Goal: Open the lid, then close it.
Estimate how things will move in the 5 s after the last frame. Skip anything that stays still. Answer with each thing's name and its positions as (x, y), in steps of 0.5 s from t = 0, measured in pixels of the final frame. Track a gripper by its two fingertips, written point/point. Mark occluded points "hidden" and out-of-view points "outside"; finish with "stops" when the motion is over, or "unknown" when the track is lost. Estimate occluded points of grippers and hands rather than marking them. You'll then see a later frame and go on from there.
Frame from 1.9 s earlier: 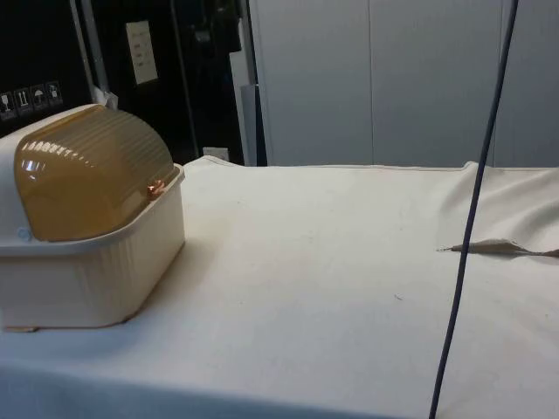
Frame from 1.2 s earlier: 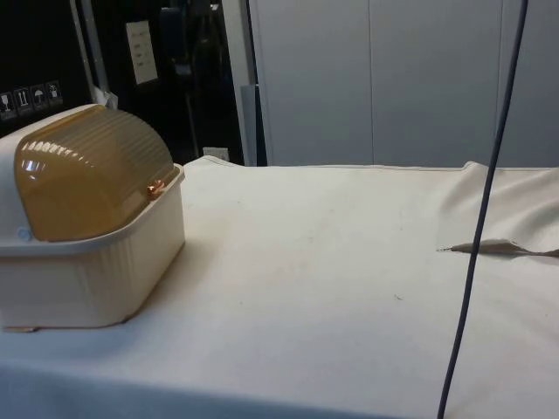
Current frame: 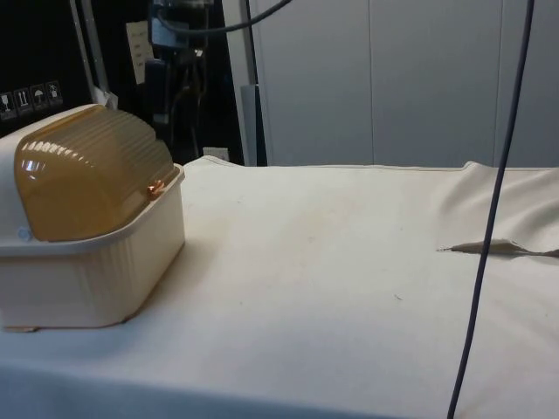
translucent amber lid: (90, 173) (90, 173) (90, 173) (90, 173) (89, 172) (83, 170) (76, 164) (72, 158) (70, 154) (63, 152) (57, 149)
black two-finger gripper: (162, 140)/(189, 126) (162, 162)/(188, 147) (167, 173)/(182, 164) (170, 182)/(175, 179) (165, 195)/(170, 191) (158, 189)/(163, 185) (150, 172)/(156, 168) (142, 154)/(148, 151) (131, 138)/(137, 135) (115, 130)/(121, 128) (99, 126)/(105, 123)

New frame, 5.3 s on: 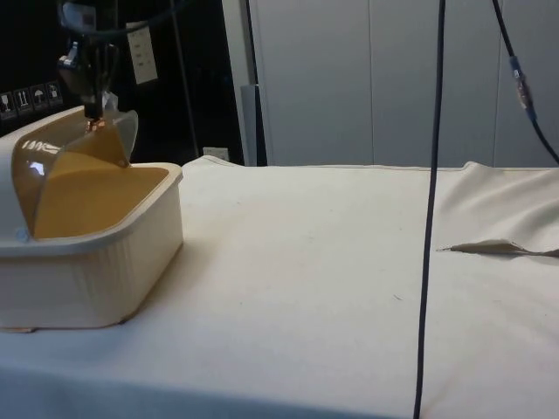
translucent amber lid: (61, 148) (58, 148) (51, 148) stops
black two-finger gripper: (93, 118)/(99, 115) (114, 109)/(120, 107) (106, 106)/(112, 103) (87, 79)/(93, 77) (74, 75)/(86, 73) (61, 72)/(78, 69) (47, 69)/(78, 65) (25, 62)/(66, 57) (7, 61)/(48, 55) (2, 69)/(40, 63) (9, 71)/(31, 67)

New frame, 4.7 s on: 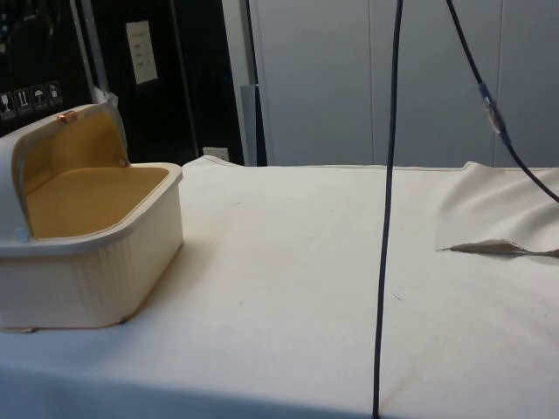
translucent amber lid: (48, 149) (48, 149) (48, 149) (48, 149) (48, 149) (50, 149) (53, 148) (56, 148) (61, 149) (68, 153) (75, 160)
black two-finger gripper: (3, 69)/(38, 64) (14, 72)/(25, 70) (18, 90)/(27, 87) (21, 103)/(30, 100) (28, 108)/(36, 105) (39, 112)/(47, 109) (53, 116)/(61, 113) (68, 119)/(75, 116) (84, 124)/(91, 121) (106, 131)/(112, 129) (129, 138)/(136, 135)

